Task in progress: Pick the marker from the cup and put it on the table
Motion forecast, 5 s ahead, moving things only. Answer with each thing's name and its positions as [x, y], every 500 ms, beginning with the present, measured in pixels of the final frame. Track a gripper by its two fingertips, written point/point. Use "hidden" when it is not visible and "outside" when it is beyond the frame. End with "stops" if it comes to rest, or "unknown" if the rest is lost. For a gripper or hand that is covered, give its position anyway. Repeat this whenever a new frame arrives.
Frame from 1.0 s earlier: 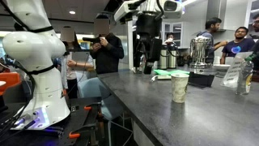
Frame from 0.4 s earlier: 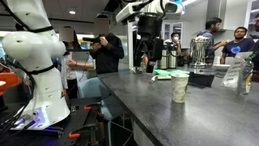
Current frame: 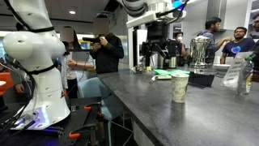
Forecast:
gripper: [165, 69]/[148, 67] [182, 68]/[162, 67] [185, 68]/[168, 68] [183, 73]/[170, 72] [182, 75]/[174, 74] [180, 77]/[173, 76] [176, 79]/[170, 78] [179, 79]/[172, 79] [184, 79]/[177, 79] [184, 80]/[177, 80] [183, 81]/[179, 81]

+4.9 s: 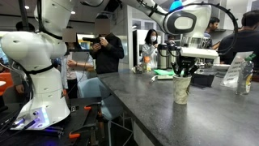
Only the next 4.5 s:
marker with blue cap: hidden hidden [185, 75] [188, 61] [189, 75] [190, 95] [191, 113] [191, 121] stops
gripper: [183, 81]/[178, 81] [184, 80]/[180, 80] [187, 70]/[183, 70] [190, 52]/[185, 52] [205, 52]/[199, 52] [206, 91]/[200, 88] [200, 106]/[196, 103] [205, 109]/[194, 102] [215, 74]/[195, 69] [207, 53]/[189, 53]

